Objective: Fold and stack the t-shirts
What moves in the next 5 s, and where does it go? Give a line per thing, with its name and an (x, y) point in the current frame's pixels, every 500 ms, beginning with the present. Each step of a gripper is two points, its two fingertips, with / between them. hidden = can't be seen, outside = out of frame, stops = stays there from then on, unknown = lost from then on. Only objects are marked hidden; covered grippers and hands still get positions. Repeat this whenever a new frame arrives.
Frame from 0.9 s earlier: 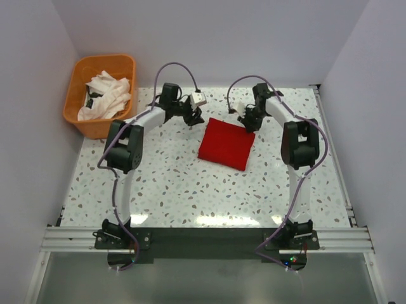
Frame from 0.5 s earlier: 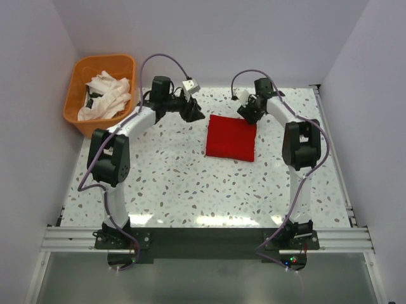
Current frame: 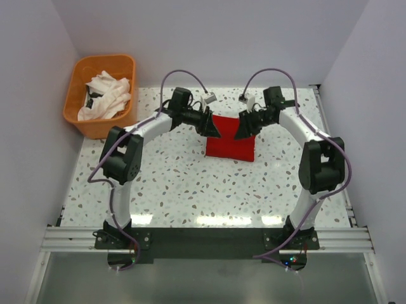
folded red t-shirt: (231, 138) (230, 139) (230, 139) (230, 139) (232, 136) (232, 136) (233, 134) (271, 129) (294, 126) stops
robot's left gripper: (219, 133)/(221, 136) (214, 150)/(216, 150) (207, 140)/(209, 140) (219, 115)/(222, 115) (207, 117)/(212, 116) (174, 84)/(190, 90) (159, 101)/(176, 106) (160, 101)/(176, 107) (162, 100)/(178, 107) (164, 101)/(179, 108) (165, 106)/(180, 111)
robot's right gripper: (235, 138)/(238, 136) (233, 157)/(236, 158) (238, 151)/(240, 152) (237, 125)/(241, 127) (241, 111)/(247, 113) (217, 118)/(229, 110) (221, 145)/(233, 139) (262, 134)/(274, 130) (285, 135)/(296, 130) (288, 131)/(303, 127) (284, 155)/(300, 155)

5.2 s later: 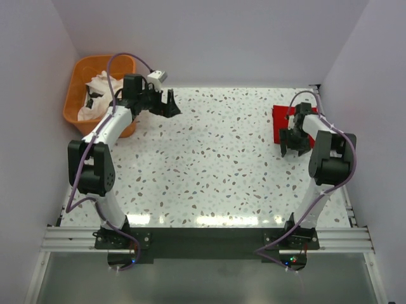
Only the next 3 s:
folded red t-shirt: (296, 127) (294, 120) (295, 108) (296, 105) stops
robot's left gripper: (165, 106)/(180, 111) (164, 106)/(180, 111) (165, 105)/(180, 110) (165, 106)/(180, 111) (163, 100)/(179, 105) (153, 117)/(170, 122) (150, 124)/(168, 130)
robot's right gripper: (283, 156)/(298, 155) (284, 140)/(298, 138) (285, 126)/(299, 125) (285, 121)/(299, 120) (286, 120)/(303, 117) (280, 141)/(298, 137) (275, 147)/(294, 141)

